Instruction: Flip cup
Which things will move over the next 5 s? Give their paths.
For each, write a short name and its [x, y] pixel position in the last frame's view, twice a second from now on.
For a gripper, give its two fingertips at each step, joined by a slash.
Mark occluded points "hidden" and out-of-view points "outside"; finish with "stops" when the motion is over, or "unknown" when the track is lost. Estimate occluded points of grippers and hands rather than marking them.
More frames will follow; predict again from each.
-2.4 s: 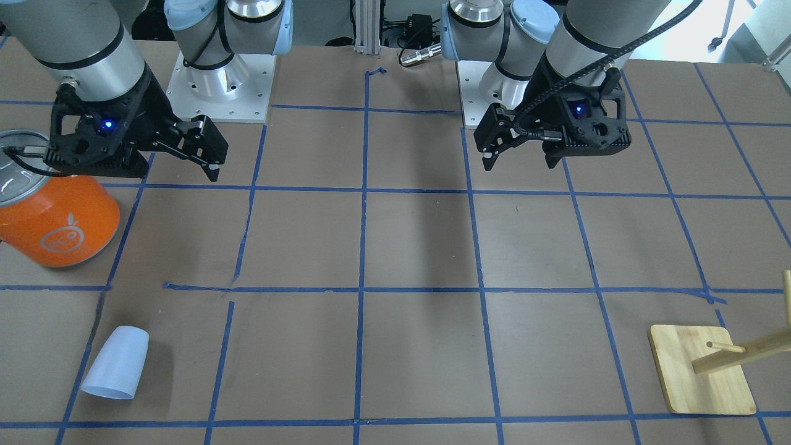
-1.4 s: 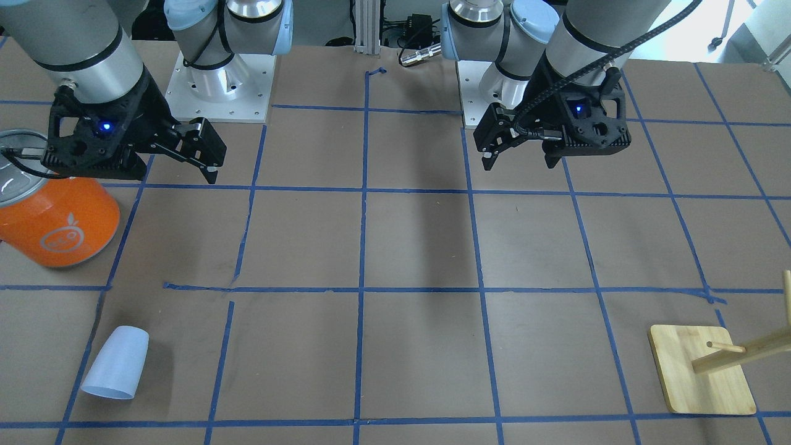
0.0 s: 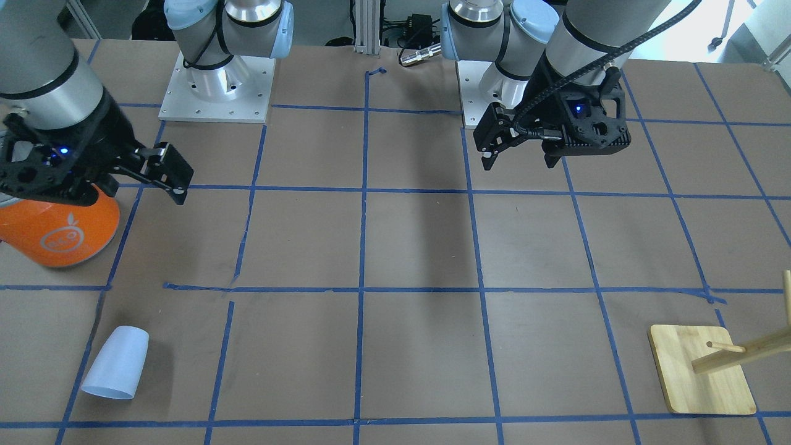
light blue cup: [116, 363] [116, 363] [116, 363] [116, 363] [117, 364] [117, 364] [176, 355] [303, 334] [373, 317] [393, 305] [413, 293]
robot's right gripper: [186, 196]/[123, 190] [130, 283]/[69, 280] [131, 357]/[74, 355] [135, 369]/[79, 367] [147, 371]/[94, 369] [144, 373]/[100, 371] [217, 367]/[169, 374] [347, 327]/[314, 356] [404, 301]/[397, 335] [423, 286]/[424, 318] [418, 279]/[419, 311]

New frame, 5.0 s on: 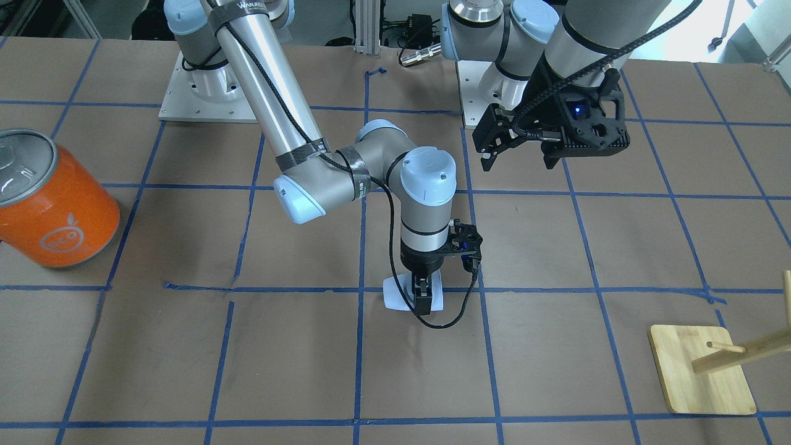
robot's right gripper: [418, 279]/[419, 311] [419, 279]/[421, 310] [420, 279]/[423, 311] [421, 281]/[424, 312] [424, 280]/[428, 318] [422, 271]/[420, 310] [373, 272]/[343, 309] [266, 280]/[208, 292] [215, 226]/[153, 224] [192, 220]/[129, 215] [189, 210]/[125, 205]

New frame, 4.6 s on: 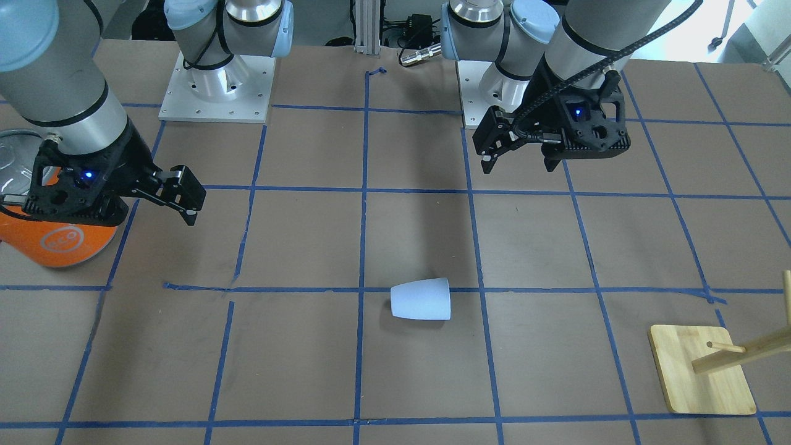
light blue cup: [421, 299] [421, 299] [421, 299] [421, 299] [421, 299] [421, 299] [421, 299] [423, 300] [439, 309] [456, 319] [486, 331]
robot's left gripper: [544, 168]/[487, 170] [544, 167]/[487, 169] [544, 168]/[486, 170] [538, 195]/[482, 197] [509, 253]/[458, 251] [484, 279]/[442, 274] [464, 288]/[426, 283] [446, 296]/[413, 291] [420, 294]/[404, 291] [417, 299]/[415, 299] [483, 327]/[481, 327]
robot's right gripper: [191, 220]/[128, 215] [188, 207]/[124, 202] [194, 189]/[130, 184] stops

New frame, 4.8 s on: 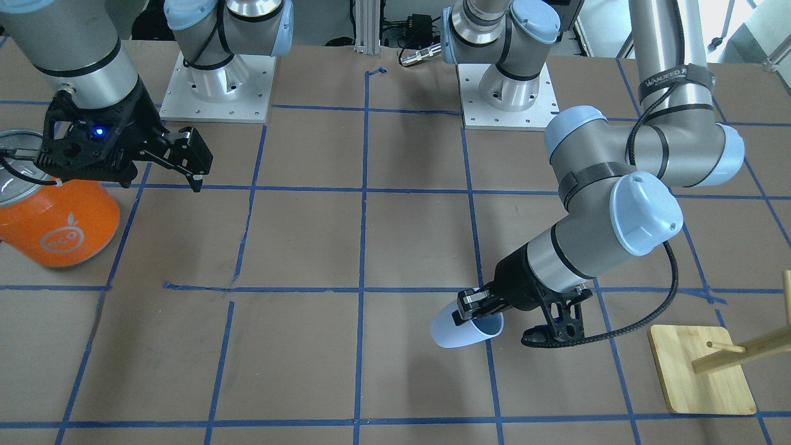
light blue cup: [467, 325] [527, 343] [562, 351] [574, 352] stops
robot's left gripper: [459, 320]/[457, 321] [518, 337]/[516, 337] [548, 347]/[545, 347] [561, 347]/[559, 347] [567, 347]/[564, 347] [564, 347]/[561, 347] [571, 348]/[550, 349] [591, 317]/[541, 321] [596, 253]/[542, 255] [581, 190]/[523, 188] [555, 153]/[496, 152]

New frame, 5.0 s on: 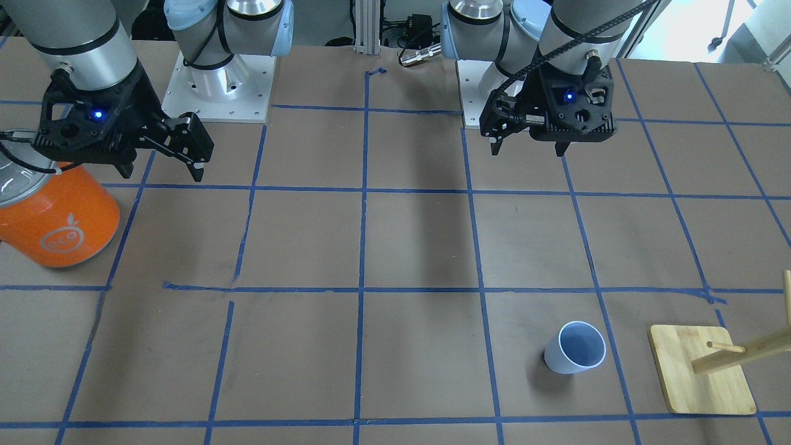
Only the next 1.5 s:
robot's left gripper: [555, 154]/[497, 152] [562, 171]/[501, 170] [549, 179]/[489, 177] [556, 168]/[497, 167]

